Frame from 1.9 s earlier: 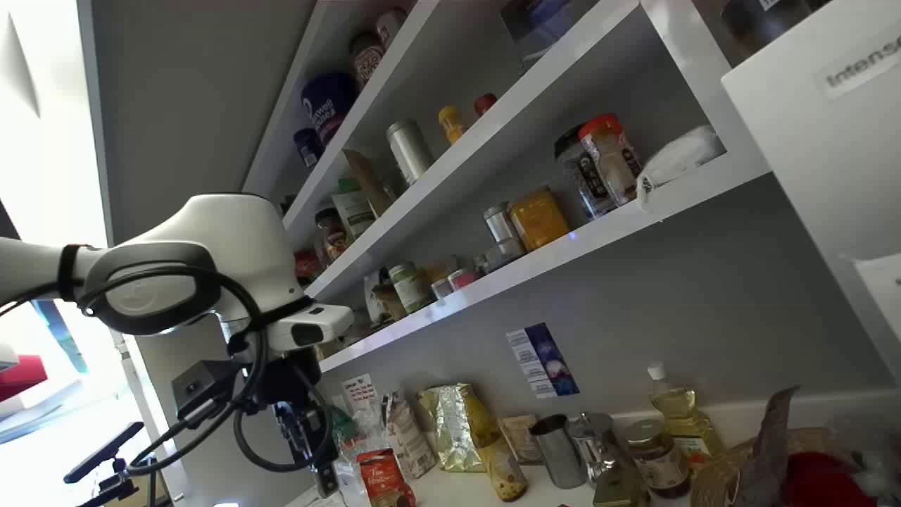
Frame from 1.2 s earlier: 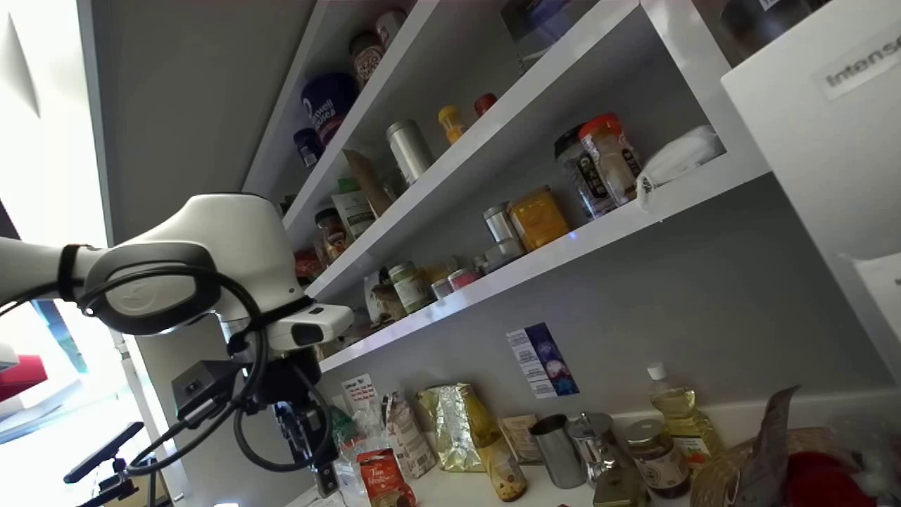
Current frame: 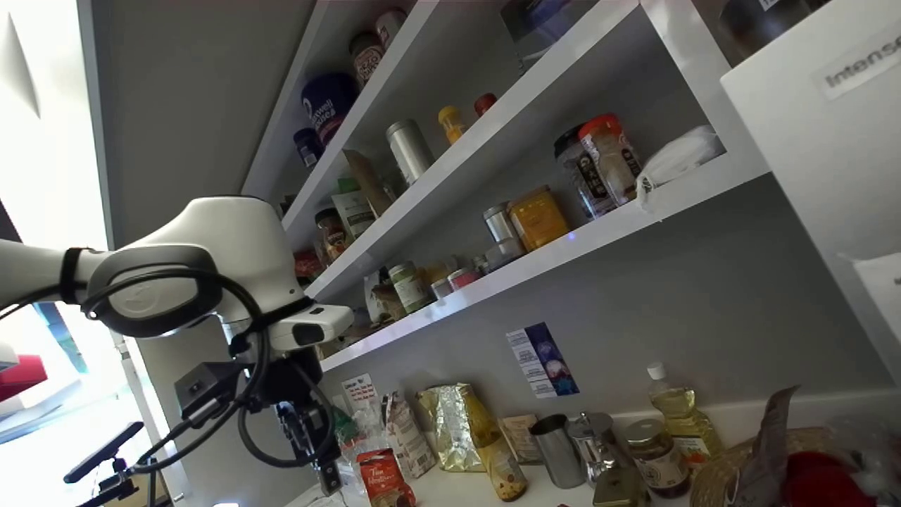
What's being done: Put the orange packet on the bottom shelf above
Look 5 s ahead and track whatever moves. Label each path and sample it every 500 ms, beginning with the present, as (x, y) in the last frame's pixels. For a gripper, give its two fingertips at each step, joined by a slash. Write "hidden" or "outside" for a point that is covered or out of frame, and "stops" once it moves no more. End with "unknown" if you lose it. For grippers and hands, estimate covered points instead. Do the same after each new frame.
orange Tim Hortons packet: (387, 484) (387, 484) (387, 484) (387, 484) (387, 484) (387, 484) (388, 482) (389, 479) (397, 474) (396, 471) (386, 465)
gripper: (334, 495)/(310, 469) outside/(317, 491) outside outside outside/(331, 503) (364, 500)/(339, 500) (375, 494)/(354, 495) (385, 488)/(373, 487) (388, 484)/(387, 484) (392, 481)/(392, 481) (367, 471)/(367, 471)

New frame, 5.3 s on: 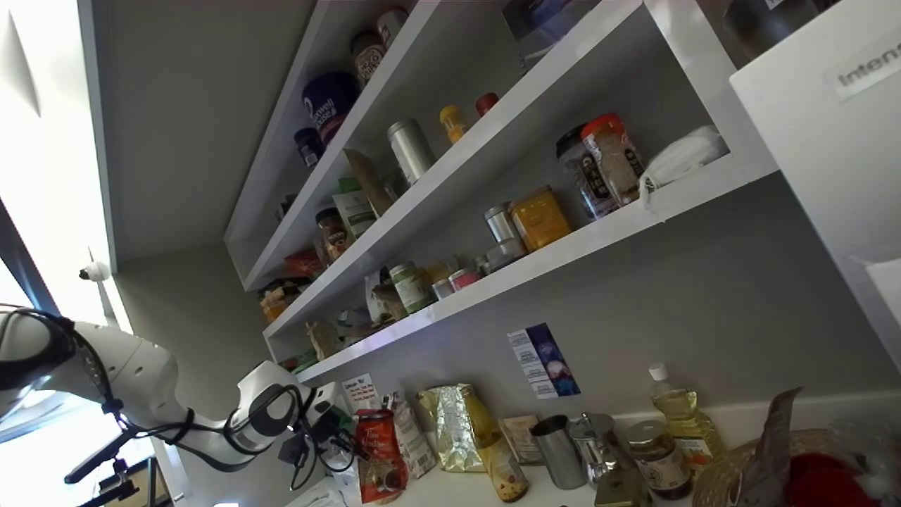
orange Tim Hortons packet: (379, 456) (420, 416) (462, 372) (469, 291) (479, 241) (501, 213) (528, 187) (531, 165) (536, 177) (539, 188) (538, 185)
gripper: (369, 459)/(369, 459) (405, 429)/(404, 429) (450, 380)/(450, 380) (462, 300)/(462, 300) (450, 252)/(449, 253) (493, 233)/(491, 234) (519, 203)/(518, 204) (518, 175)/(517, 175) (524, 186)/(523, 187) (528, 200)/(527, 201) (537, 210)/(522, 218)

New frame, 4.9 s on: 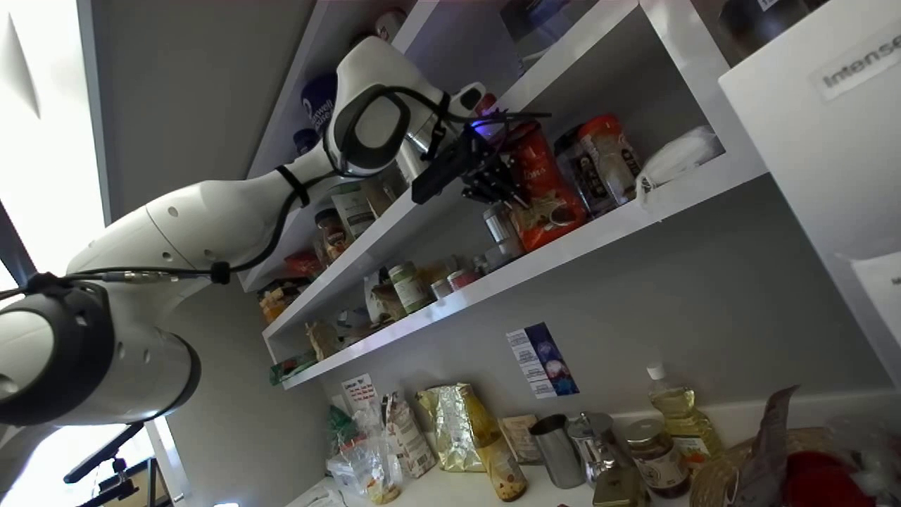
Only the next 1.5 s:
gripper: (533, 206)/(524, 211) (534, 212)/(506, 229) (497, 187)/(462, 210) (483, 192)/(451, 213)

